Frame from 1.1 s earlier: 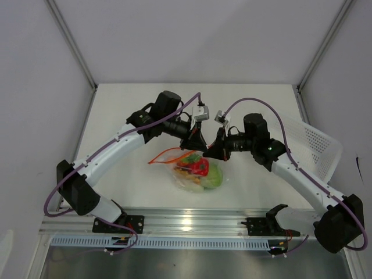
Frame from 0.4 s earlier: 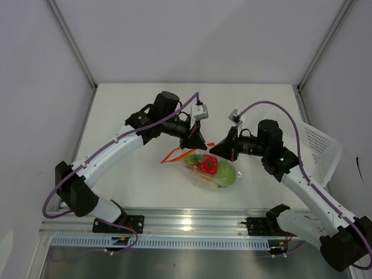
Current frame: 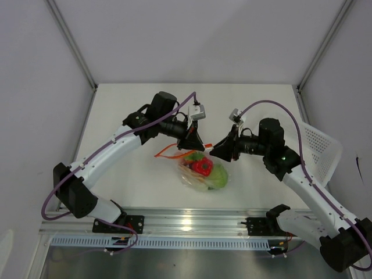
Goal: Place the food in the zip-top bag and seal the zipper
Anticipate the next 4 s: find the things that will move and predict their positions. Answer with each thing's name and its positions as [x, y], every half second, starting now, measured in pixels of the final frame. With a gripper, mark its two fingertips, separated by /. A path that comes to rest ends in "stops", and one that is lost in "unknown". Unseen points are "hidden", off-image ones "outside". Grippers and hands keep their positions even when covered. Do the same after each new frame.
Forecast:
clear zip-top bag of food with orange zipper: [200, 167] [192, 169] [192, 170] [196, 168] [214, 158] [218, 158] [214, 158] [194, 162] [194, 155]
robot's left gripper: [204, 148]/[204, 148] [204, 149]/[204, 149] [204, 150]/[204, 150] [204, 148]/[204, 148] [196, 149]/[196, 149] [187, 152]/[187, 152] [175, 153]/[175, 153] [168, 146]/[170, 147] [150, 123]/[170, 121]
robot's right gripper: [210, 152]/[212, 148] [199, 159]/[203, 150] [199, 158]/[199, 157] [203, 153]/[203, 153] [225, 139]/[225, 139] [236, 136]/[236, 136] [237, 138]/[237, 138] [218, 144]/[218, 144] [209, 122]/[223, 127]

